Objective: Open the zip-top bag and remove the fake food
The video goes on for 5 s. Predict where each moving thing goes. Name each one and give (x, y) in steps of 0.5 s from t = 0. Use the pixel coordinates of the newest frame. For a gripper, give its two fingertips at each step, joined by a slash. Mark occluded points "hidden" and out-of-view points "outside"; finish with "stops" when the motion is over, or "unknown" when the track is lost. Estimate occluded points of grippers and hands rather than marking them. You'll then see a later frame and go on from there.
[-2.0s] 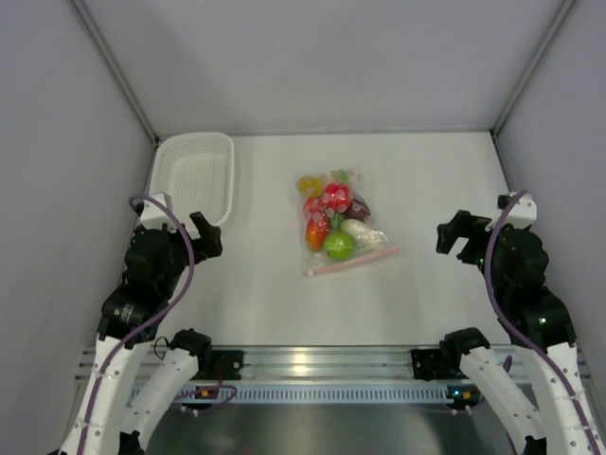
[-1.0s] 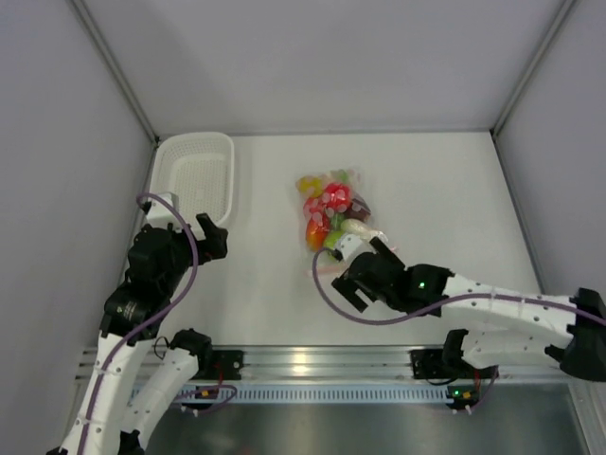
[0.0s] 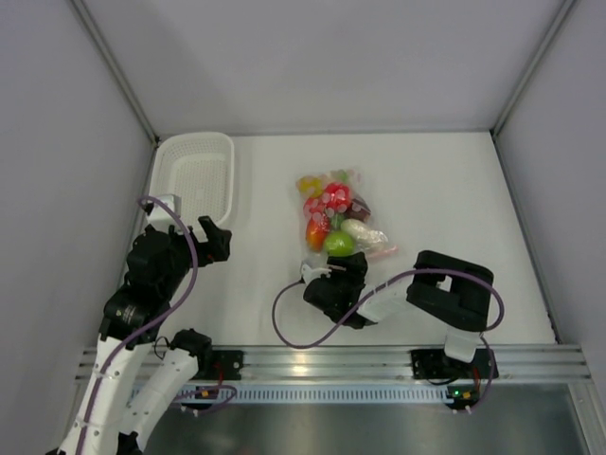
clear zip-top bag: (342, 224) (341, 219) (342, 215) (349, 223) (355, 247) (361, 271) (361, 268) (360, 269) (356, 273) (354, 276) (350, 281)
white radish with green leaves: (359, 231) (358, 228) (360, 221) (369, 220) hidden hidden hidden hidden hidden hidden (377, 262)
green apple: (339, 246) (338, 243) (340, 229) hidden hidden (354, 257) (356, 254) (355, 254) hidden (363, 264) (354, 264)
red-orange mango: (317, 232) (317, 228) (316, 219) (315, 227) (325, 251) (337, 273) (339, 266) (335, 270) (336, 273) (335, 279) (331, 282)
robot's left gripper: (195, 236)/(229, 232) (196, 236)/(230, 233) (208, 237)/(241, 236) (256, 229)/(274, 245) (289, 232)/(300, 256) (320, 252)/(328, 274) (327, 250)/(331, 261) (332, 257)/(332, 257) (334, 259)/(334, 259) (334, 266)/(334, 266) (331, 266)/(331, 266)
robot's right gripper: (355, 267)/(360, 253) (357, 252)/(358, 251) (358, 240)/(358, 240) (363, 227)/(363, 227) (369, 228)/(369, 227) (374, 235)/(374, 234) (375, 234)/(376, 234) (373, 237)/(378, 232) (343, 260)/(359, 227) (318, 264)/(322, 243) (319, 253)/(320, 250)

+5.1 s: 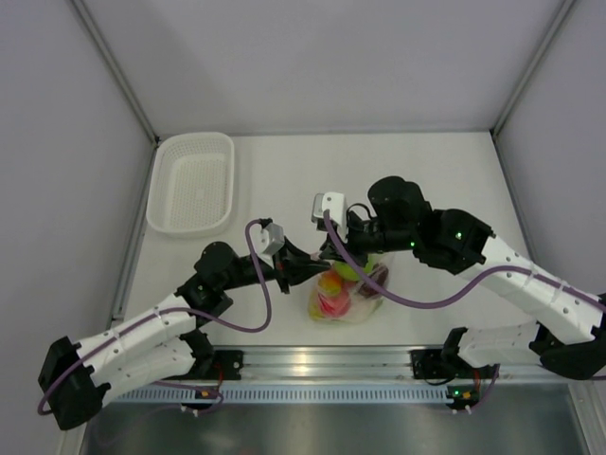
clear zip-top bag: (349, 282) (348, 282) (345, 279) (339, 274) (329, 260) (320, 245) (321, 249) (325, 257) (330, 258) (333, 256) (345, 230)
white radish with green leaves: (377, 262) (376, 261) (374, 262) (371, 264) (361, 263) (348, 255) (350, 253) (358, 255) (362, 257) (364, 259) (365, 248)
green apple: (352, 264) (349, 261) (348, 260) (347, 259) (334, 247) (322, 234) (324, 238) (331, 246) (334, 250) (336, 253) (347, 223)
red-orange mango: (330, 282) (329, 280) (325, 274) (319, 264) (308, 243) (298, 228) (299, 233) (304, 242) (308, 243) (311, 243) (327, 208)
robot's left gripper: (331, 265)/(331, 265) (330, 260)/(330, 260) (328, 259)/(328, 259) (324, 244)/(324, 244) (312, 220)/(312, 220) (294, 202)/(294, 202) (301, 205)/(301, 205) (311, 223)/(311, 223) (312, 225)/(312, 225) (318, 225)/(318, 225) (336, 173)/(337, 175)
robot's right gripper: (320, 253)/(320, 250) (325, 249)/(325, 246) (341, 249)/(341, 246) (361, 243)/(362, 241) (373, 250)/(374, 248) (379, 256)/(380, 254) (380, 260)/(384, 254) (369, 236)/(381, 223) (353, 234)/(363, 221) (354, 231)/(355, 230) (362, 212)/(362, 212)

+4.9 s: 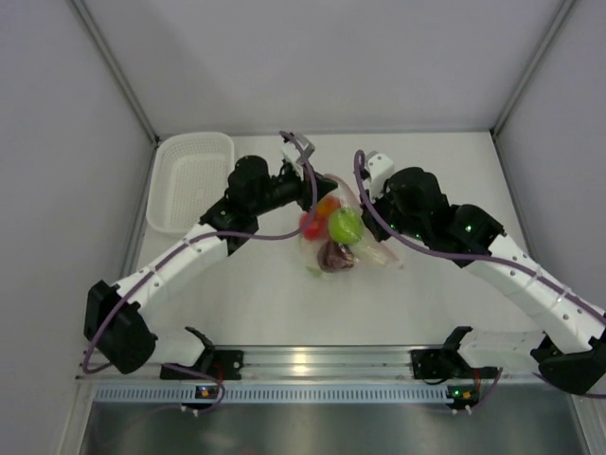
clear zip-top bag: (342, 230) (357, 227) (356, 221) (353, 217) (347, 215) (341, 214) (337, 218) (336, 221) (336, 226) (335, 232) (335, 234)
white radish with green leaves: (368, 249) (350, 242) (347, 235) (343, 230) (341, 225) (339, 222) (341, 230) (341, 236) (340, 243) (339, 248) hidden
green apple: (346, 226) (353, 214) (350, 206) (346, 202) (335, 203) (324, 206) (318, 217) (318, 224) (319, 232) (319, 239) hidden
red-orange mango: (327, 208) hidden hidden hidden hidden (352, 198) (341, 202) (337, 205) (337, 213) (338, 221) hidden
robot's left gripper: (335, 183)/(335, 183) (302, 168)/(323, 175) (311, 175)/(332, 180) (332, 191)/(332, 191) (293, 184)/(293, 184) (286, 193)/(287, 193) (275, 196)/(287, 195) (319, 202)/(328, 204) (321, 218)/(334, 219) (325, 242)/(346, 243) (334, 252)/(358, 252)
robot's right gripper: (361, 219)/(361, 219) (352, 208)/(352, 208) (350, 198)/(351, 198) (354, 197)/(354, 197) (374, 198)/(375, 198) (367, 181)/(368, 181) (364, 186)/(365, 186) (356, 190)/(356, 190) (353, 197)/(354, 197) (353, 208)/(354, 208) (350, 209)/(350, 209)

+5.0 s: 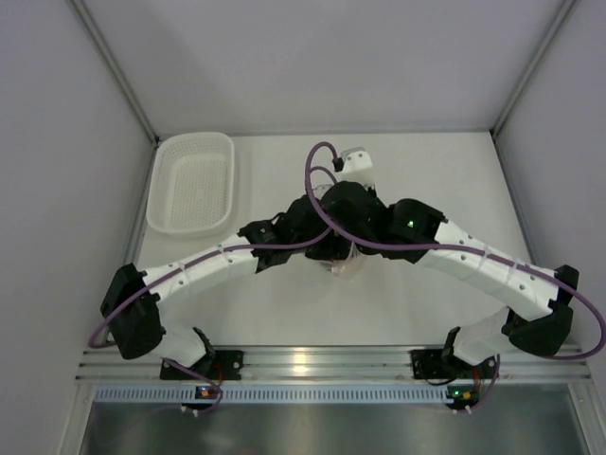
clear zip-top bag: (335, 234) (337, 235) (338, 232) (338, 227) (342, 220) (342, 217) (341, 217) (340, 217) (338, 217) stops
white radish with green leaves: hidden hidden hidden (331, 237) (316, 216) (265, 185) (207, 183) (198, 207) (197, 210) hidden hidden
robot's left gripper: (334, 252)/(359, 252) (339, 252)/(356, 253) (333, 241)/(350, 242) (325, 232)/(342, 233) (312, 226)/(330, 229) (244, 179)/(264, 174) (190, 183)/(206, 173) (187, 213)/(202, 202) (186, 196)/(212, 178) (251, 172)/(282, 165) (309, 190)/(330, 192)
robot's right gripper: (350, 209)/(350, 209) (354, 209)/(354, 209) (357, 205)/(357, 205) (363, 200)/(363, 200) (364, 196)/(365, 196) (369, 193)/(369, 193) (367, 192)/(367, 191) (362, 189)/(362, 189) (356, 192)/(356, 192) (352, 194)/(353, 194) (346, 197)/(346, 197)

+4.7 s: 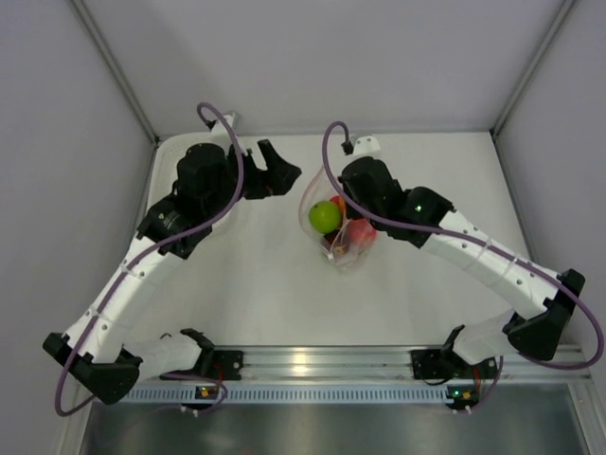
green apple: (325, 217) (323, 224) (322, 227) hidden hidden hidden hidden hidden (323, 211) (311, 200) (293, 186)
robot's left gripper: (268, 173)/(299, 170) (330, 196)/(338, 198) (337, 217)/(341, 219) (347, 237)/(349, 239) (325, 218)/(337, 226) (301, 209)/(328, 219) (301, 210)/(332, 221) (311, 208)/(338, 218) (309, 211)/(336, 223) (311, 199)/(338, 214) (274, 185)/(307, 189)

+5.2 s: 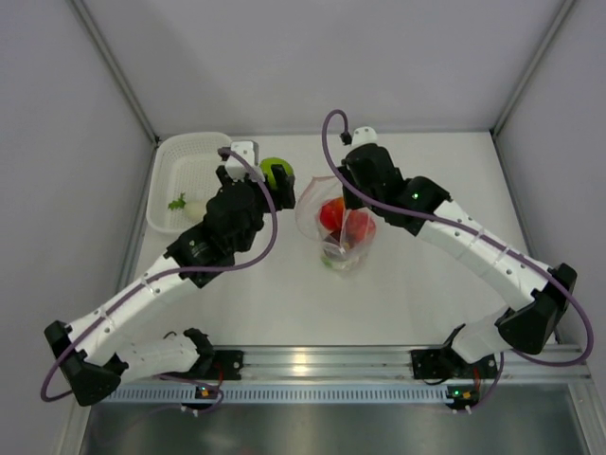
green apple: (276, 175) (196, 158) (193, 179) (205, 179) hidden hidden hidden (217, 178) stops
red-orange mango: (334, 214) (336, 214) (338, 214) (338, 214) (338, 214) (339, 214) (341, 215) (345, 217) (351, 212) (355, 206) hidden
robot's left gripper: (256, 177)/(290, 176) (187, 174)/(212, 159) (181, 188)/(201, 171) (182, 184)/(203, 165) (188, 152)/(214, 133) (272, 168)/(300, 165) (332, 199)/(343, 199) (342, 208)/(356, 208) (340, 207)/(366, 207) (350, 216)/(371, 216) (342, 213)/(363, 214)
robot's right gripper: (345, 189)/(346, 189) (350, 190)/(350, 190) (353, 189)/(353, 189) (353, 188)/(353, 188) (352, 188)/(353, 188) (352, 188)/(352, 188) (358, 185)/(358, 185) (361, 189)/(362, 189) (364, 191)/(364, 191) (368, 192)/(368, 192) (361, 190)/(362, 190)

